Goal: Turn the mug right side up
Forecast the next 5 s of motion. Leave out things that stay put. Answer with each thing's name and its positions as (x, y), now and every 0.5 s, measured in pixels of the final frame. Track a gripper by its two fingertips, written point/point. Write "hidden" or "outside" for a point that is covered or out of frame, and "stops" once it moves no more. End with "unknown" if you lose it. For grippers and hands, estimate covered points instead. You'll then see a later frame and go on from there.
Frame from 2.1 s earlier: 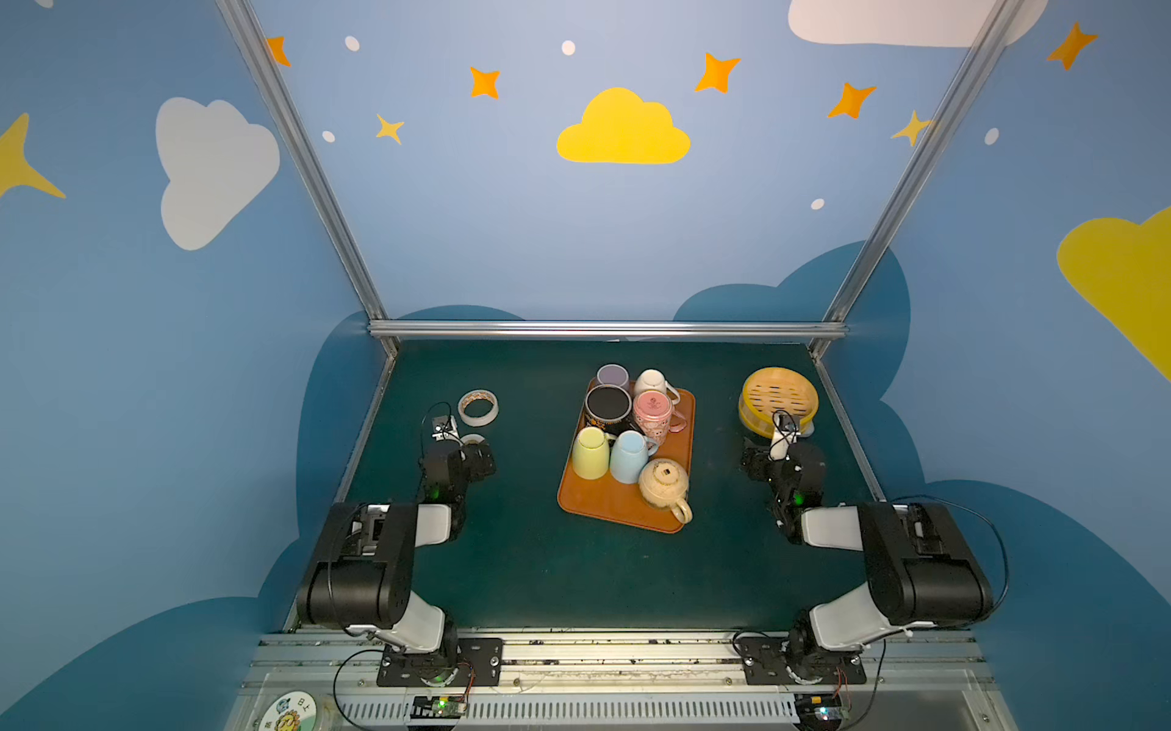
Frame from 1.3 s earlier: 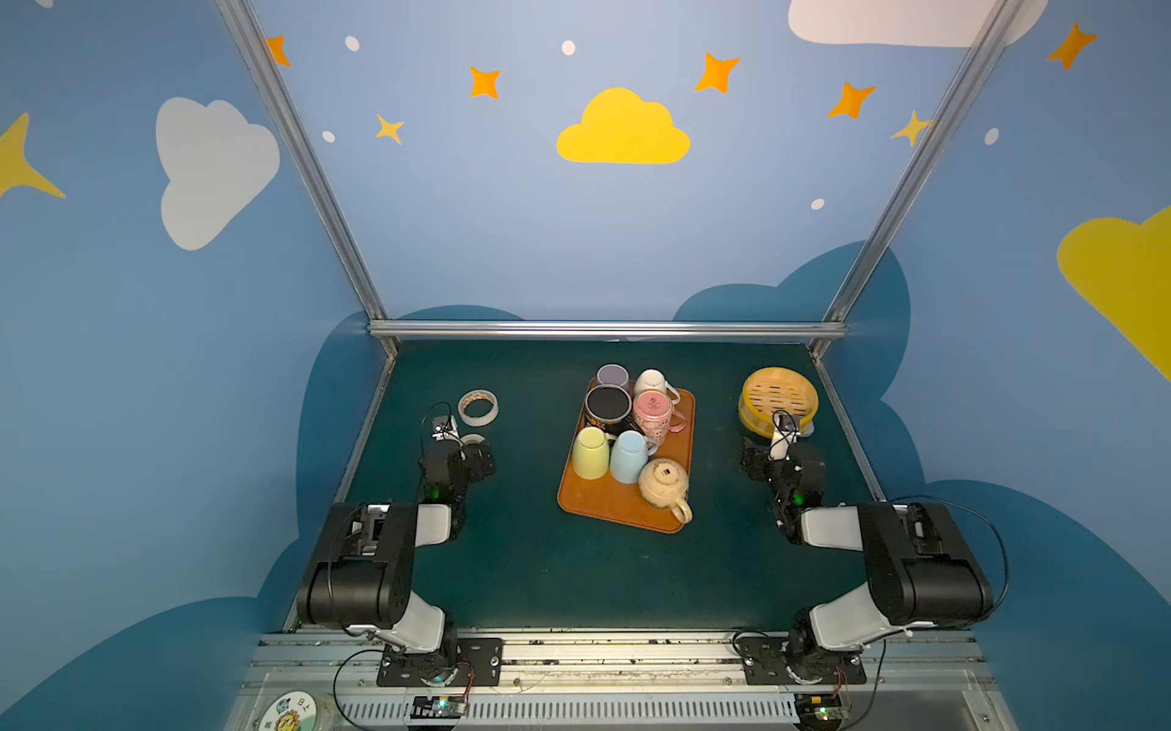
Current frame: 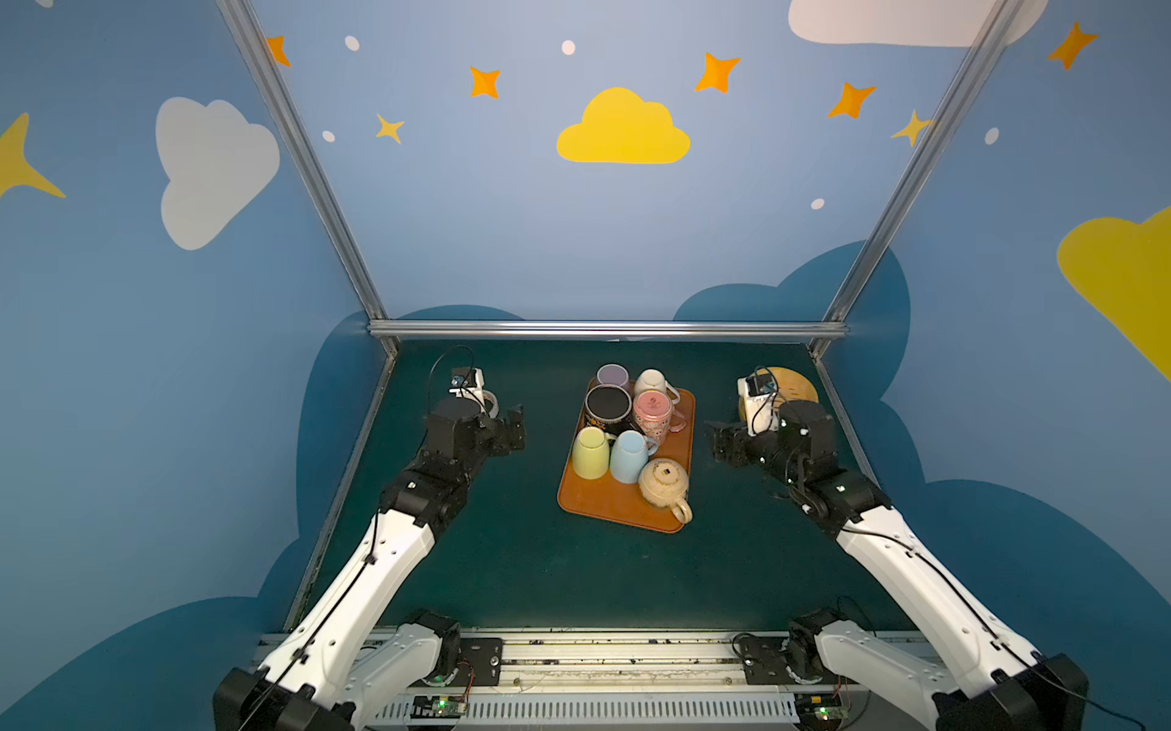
orange tray: (628, 459) (628, 459) (628, 459) (628, 459) (628, 459) (628, 459) (628, 459) (620, 473) (604, 495) (602, 504) (602, 514)
pink patterned mug: (655, 417) (655, 417) (655, 417) (655, 417) (655, 417) (655, 417) (655, 417) (637, 429) (622, 448) (618, 457) (620, 466)
white mug: (653, 391) (653, 391) (653, 391) (653, 391) (653, 391) (653, 391) (653, 391) (631, 402) (615, 418) (611, 428) (613, 433)
purple cup: (613, 384) (613, 384) (613, 384) (613, 384) (613, 384) (613, 384) (613, 384) (589, 398) (573, 417) (567, 426) (569, 431)
black mug: (609, 411) (609, 411) (609, 411) (609, 411) (609, 411) (609, 411) (609, 411) (589, 429) (574, 450) (569, 459) (571, 466)
light green mug: (591, 453) (591, 453) (591, 453) (591, 453) (591, 453) (592, 453) (593, 453) (582, 475) (564, 499) (560, 510) (560, 519)
light blue mug: (629, 457) (629, 457) (629, 457) (629, 457) (629, 457) (629, 457) (629, 457) (620, 475) (604, 497) (600, 508) (602, 517)
beige teapot: (664, 484) (664, 484) (664, 484) (664, 484) (664, 484) (664, 484) (664, 484) (662, 497) (648, 521) (644, 532) (646, 543)
left gripper: (521, 411)/(523, 446) (521, 464)/(525, 495) (539, 470)/(542, 493) (557, 476)/(559, 491) (565, 480)/(566, 490) (567, 481)/(568, 491) (569, 482)/(569, 492) (564, 517)/(564, 526) (545, 543)/(545, 554) (543, 557)/(543, 570) (540, 563)/(541, 577)
right gripper: (712, 426)/(712, 459) (686, 466)/(688, 499) (689, 458)/(690, 481) (692, 449)/(693, 464) (692, 445)/(692, 456) (690, 445)/(690, 455) (688, 444)/(688, 453) (677, 453)/(677, 462) (662, 470)/(662, 479) (661, 484)/(661, 493) (667, 506)/(667, 516)

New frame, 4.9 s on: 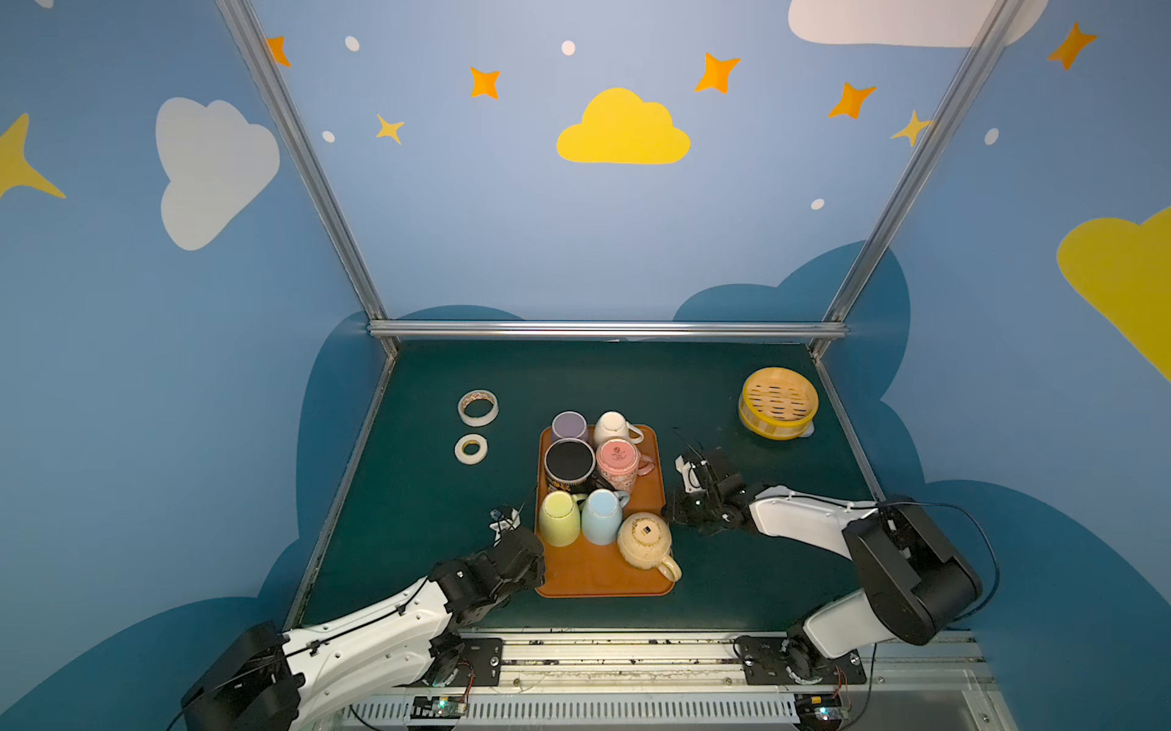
left gripper: (542, 565)/(542, 577) (536, 554)/(538, 576) (527, 523)/(531, 552) (551, 494)/(551, 529) (555, 491)/(555, 525) (552, 495)/(552, 529) (552, 500)/(552, 533) (554, 497)/(554, 530) (554, 492)/(554, 526) (547, 497)/(547, 534) (549, 499)/(547, 535)
right gripper: (666, 506)/(666, 515) (671, 504)/(671, 519) (675, 464)/(677, 482) (661, 455)/(667, 476) (650, 439)/(658, 457) (644, 442)/(652, 458) (644, 464)/(653, 478) (646, 475)/(656, 489) (648, 482)/(659, 497) (631, 486)/(642, 499) (628, 484)/(637, 495)

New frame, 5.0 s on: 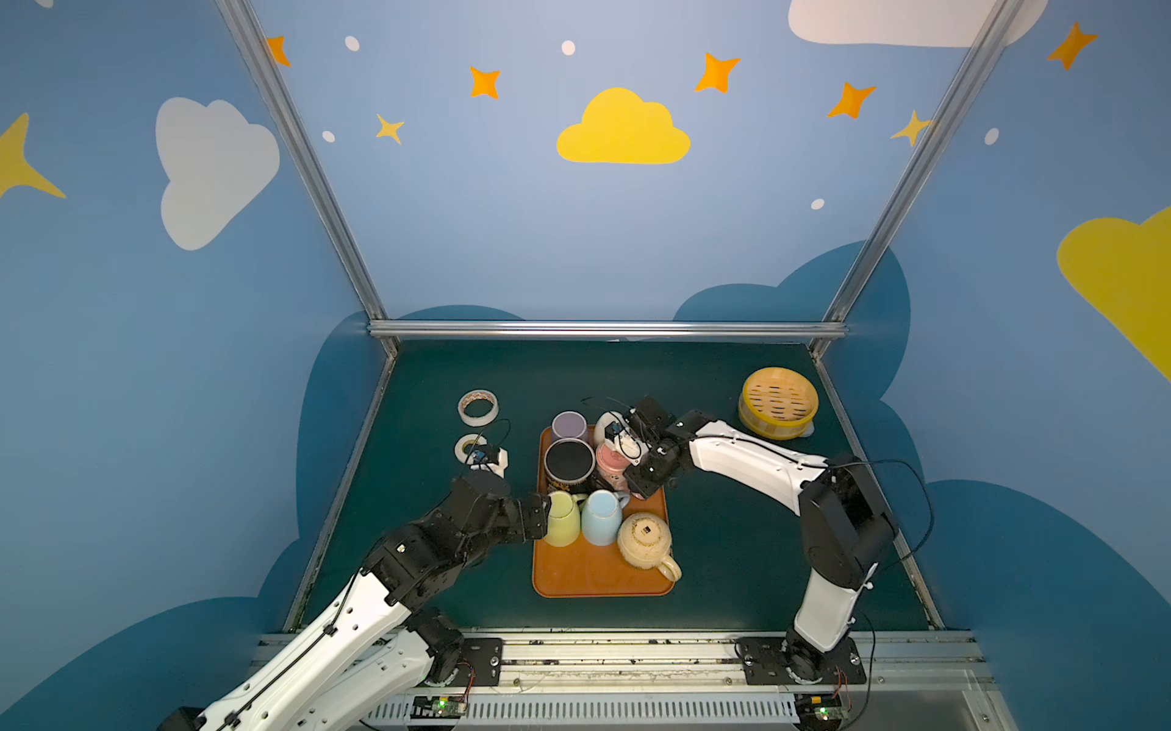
pink patterned mug: (618, 466) (620, 466) (622, 465) (628, 453) (637, 426) (637, 402) (638, 378) (639, 358) (639, 359) (618, 374) (583, 400)
left gripper: (549, 499)/(547, 535) (552, 498)/(549, 535) (555, 497)/(551, 533) (560, 494)/(556, 530) (572, 484)/(568, 517) (588, 453)/(589, 481) (604, 423)/(610, 444) (620, 398)/(629, 412) (628, 398)/(633, 403) (611, 400)/(615, 406) (584, 399)/(587, 406)
right gripper: (628, 484)/(637, 495) (631, 483)/(640, 494) (635, 482)/(643, 493) (644, 469)/(650, 480) (652, 447)/(657, 456) (653, 426)/(657, 435) (654, 404)/(657, 414) (655, 387)/(657, 396) (654, 386)/(656, 396) (648, 389)/(650, 399) (644, 396)/(646, 403)

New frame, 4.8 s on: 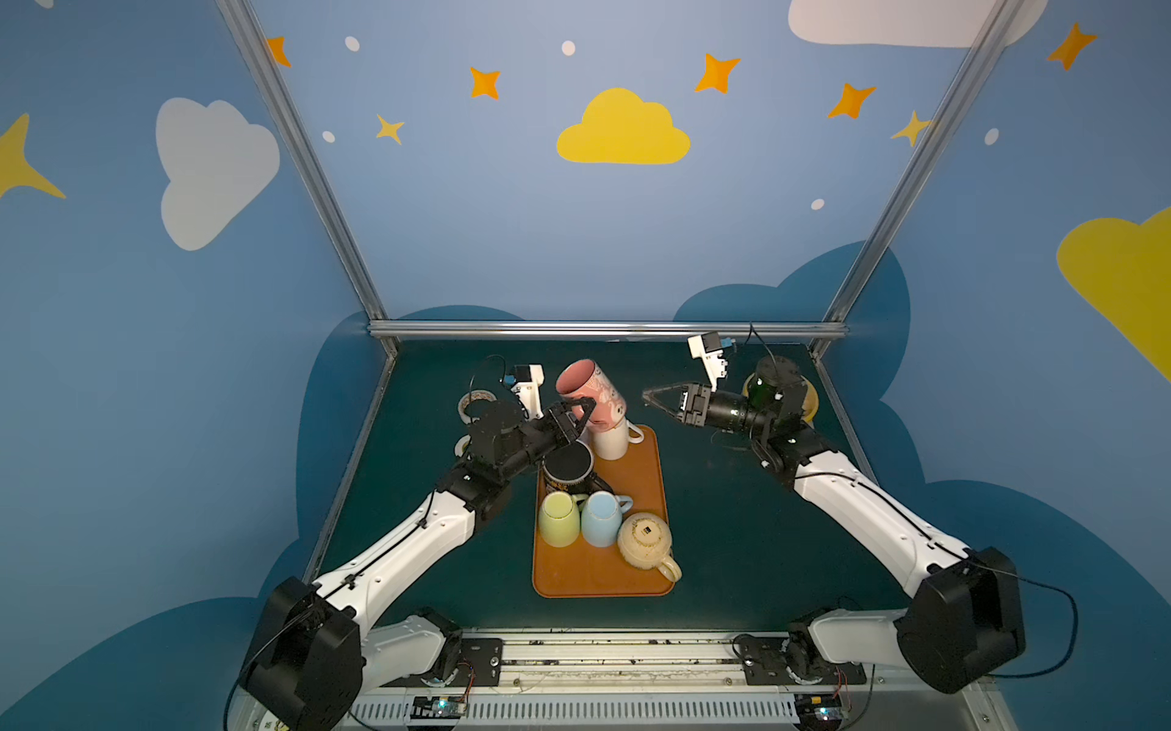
pink patterned mug: (591, 395) (571, 408) (554, 415) (535, 396) (517, 381) (514, 376) (517, 374) (521, 380) (523, 391) stops
left gripper: (589, 400)/(593, 408) (577, 396)/(580, 404) (567, 391)/(569, 398) (551, 379)/(552, 386) (535, 370)/(535, 378) (533, 367)/(533, 375) (536, 370)/(536, 378) (542, 382)/(542, 387) (545, 398)/(542, 406) (540, 404)/(534, 415) (549, 371)/(547, 385)
right gripper: (644, 393)/(646, 400) (643, 400)/(645, 407) (642, 406)/(644, 413) (640, 406)/(642, 413) (639, 407)/(640, 414) (635, 412)/(637, 420) stops

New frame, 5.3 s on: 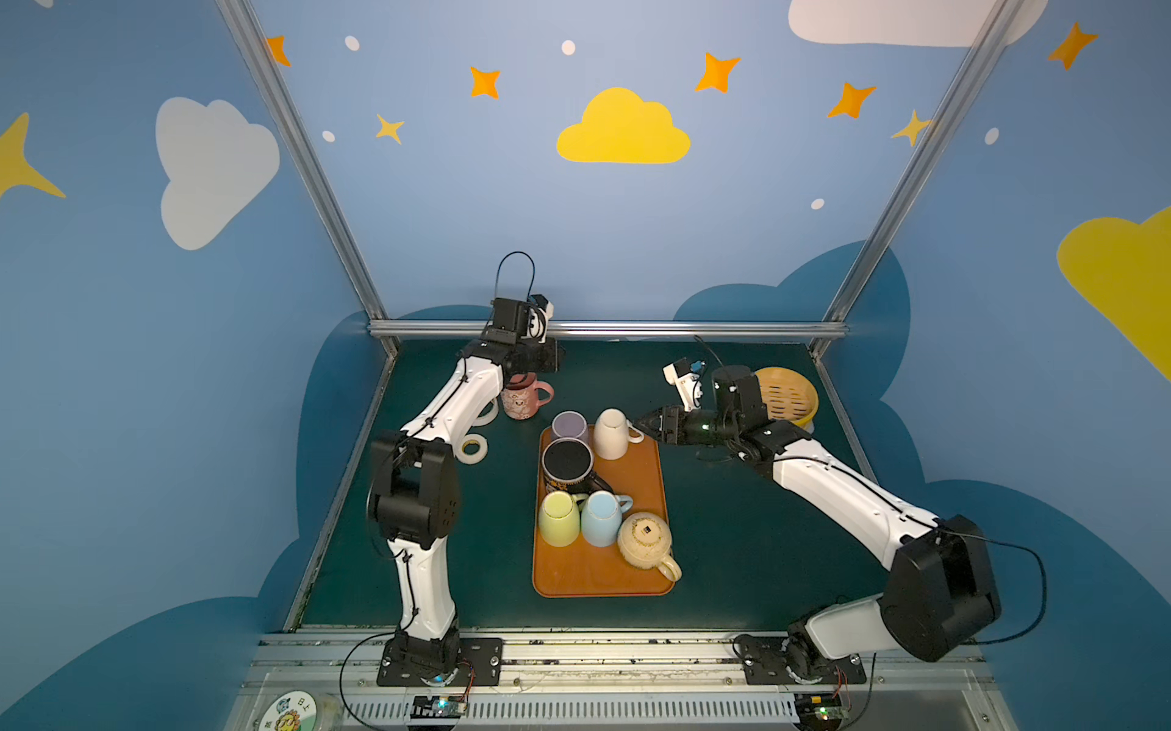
left gripper: (554, 353)/(554, 369) (566, 366)/(559, 379) (564, 380)/(554, 391) (557, 396)/(546, 403) (546, 401)/(535, 409) (535, 406)/(524, 415) (525, 421)/(524, 444) (520, 446)/(524, 480) (518, 471)/(521, 510) stops
right gripper: (637, 420)/(640, 429) (651, 430)/(655, 441) (654, 435)/(657, 446) (652, 437)/(655, 448) (648, 441)/(652, 452) (643, 445)/(649, 456) (632, 447)/(642, 460) (630, 429)/(642, 442) (636, 406)/(646, 418) (633, 433)/(644, 448) (632, 442)/(643, 456)

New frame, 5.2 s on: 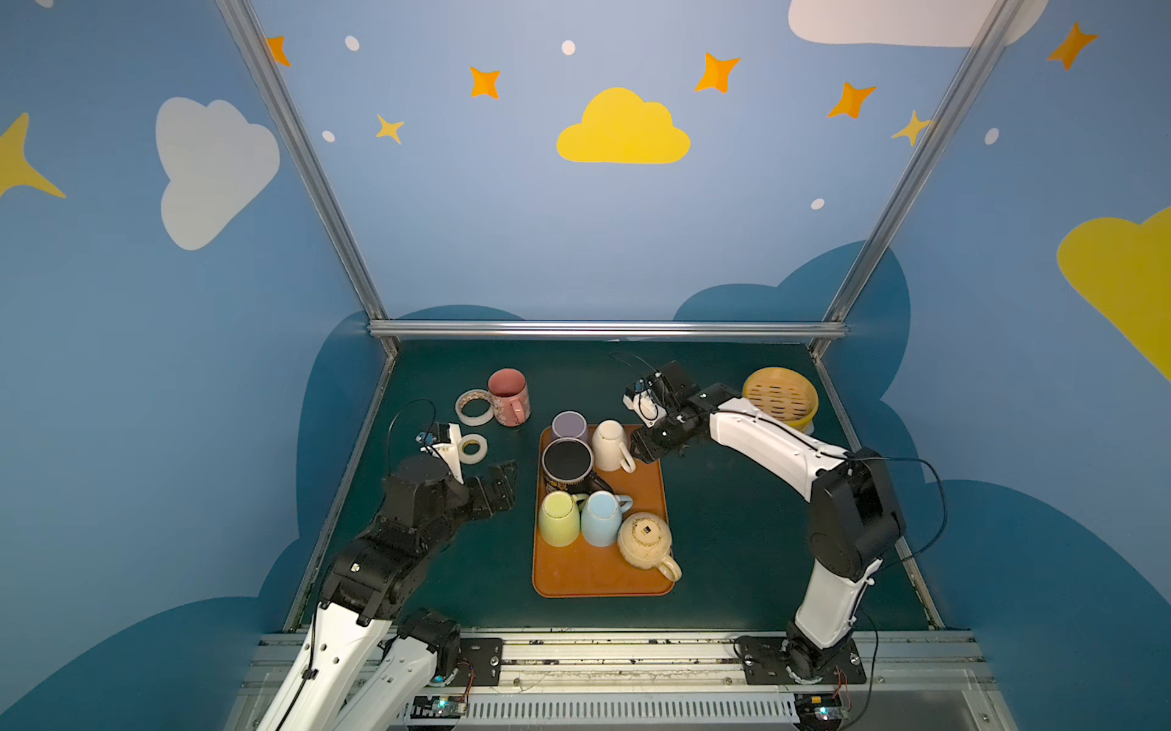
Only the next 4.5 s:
white mug: (611, 446) (610, 445) (608, 443) (609, 441) (612, 437) (622, 419) (629, 395) (635, 376) stops
left gripper: (509, 464)/(512, 506) (511, 466)/(514, 508) (512, 469)/(514, 509) (512, 470)/(514, 510) (520, 465)/(520, 506) (536, 452)/(537, 489) (573, 435)/(575, 458) (607, 418)/(611, 429) (626, 407)/(630, 418) (638, 408)/(640, 418)
right gripper: (631, 446)/(642, 461) (621, 453)/(632, 466) (618, 452)/(629, 463) (618, 451)/(628, 462) (623, 449)/(631, 460) (632, 437)/(639, 447) (638, 417)/(643, 426) (643, 402)/(646, 409) stops

